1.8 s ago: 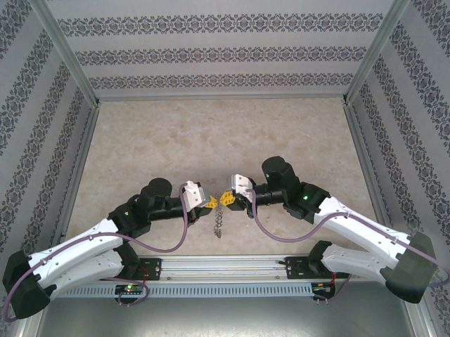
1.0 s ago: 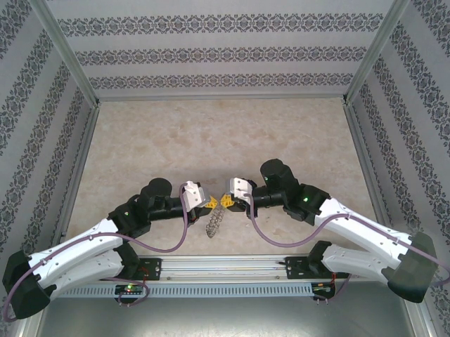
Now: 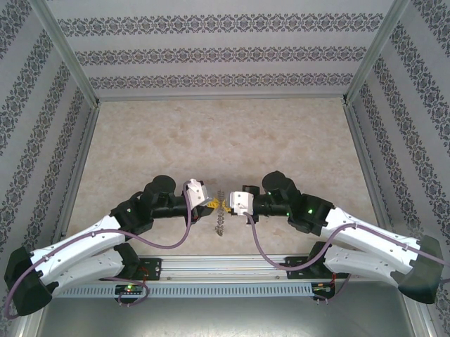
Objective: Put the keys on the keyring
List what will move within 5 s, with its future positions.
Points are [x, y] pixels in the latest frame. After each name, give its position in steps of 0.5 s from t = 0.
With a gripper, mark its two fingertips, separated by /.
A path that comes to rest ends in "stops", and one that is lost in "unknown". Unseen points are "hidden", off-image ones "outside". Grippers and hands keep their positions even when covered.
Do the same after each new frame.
metal holder with keyrings: [221, 212] [221, 214] [221, 212] [221, 211] [221, 211] [221, 210] [220, 204] [218, 199] stops
key with green tag: [224, 206] [226, 206] [226, 206] [227, 206] [228, 204] [227, 204] [224, 200] [221, 196] stops
robot's left gripper: [218, 203]/[218, 204] [219, 203]/[219, 203] [218, 203]/[218, 203] [219, 201]/[219, 201] [219, 200]/[219, 200] [219, 198]/[220, 199] [219, 196]/[219, 197] [216, 191]/[216, 192] stops
robot's right gripper: [223, 205]/[223, 205] [225, 205]/[225, 205] [226, 205]/[226, 205] [228, 204]/[228, 204] [229, 202]/[229, 202] [232, 204]/[232, 204] [231, 205]/[232, 199] [221, 206]/[224, 198] [220, 198]/[223, 190] [215, 191]/[218, 184] [222, 190]/[225, 185]

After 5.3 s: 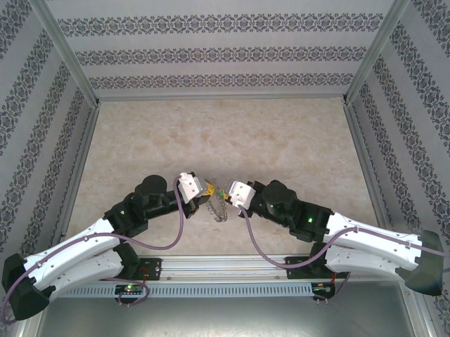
robot's right gripper: [224, 191]/[226, 186] [221, 189]/[225, 180] [216, 191]/[220, 183] [217, 194]/[220, 187] [218, 191]/[221, 186] [218, 191]/[219, 189] [219, 191]/[219, 191] [221, 192]/[221, 192] stops

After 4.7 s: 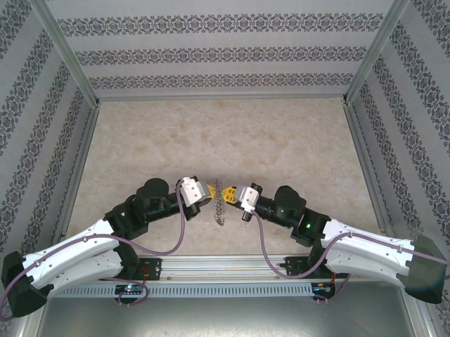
robot's right gripper: [223, 193]/[223, 193] [224, 191]/[224, 191] [224, 186]/[224, 186] [225, 184]/[225, 184] [228, 183]/[232, 175] [229, 191]/[234, 180] [222, 197]/[227, 187] [224, 203]/[230, 189] [214, 198]/[220, 186] [217, 194]/[220, 187] [219, 192]/[221, 189]

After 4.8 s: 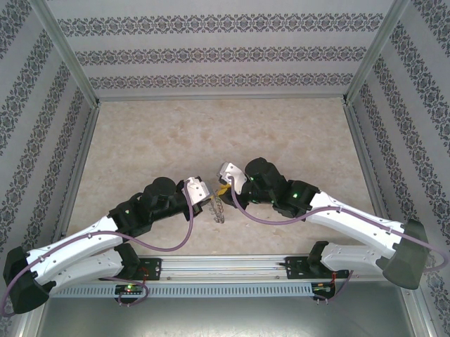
metal holder with keyrings: [214, 202] [214, 202] [214, 202] [216, 204] [219, 208] stops
key with green tag: [217, 194] [218, 194] [220, 195] [223, 198] [224, 201] stops
robot's left gripper: [213, 192]/[213, 193] [213, 192]/[213, 193] [213, 193]/[213, 193] [214, 195]/[214, 196] [216, 201]/[216, 201] stops
robot's right gripper: [219, 192]/[221, 188] [220, 192]/[220, 192] [222, 192]/[222, 192] [224, 193]/[224, 193] [225, 201]/[225, 201] stops

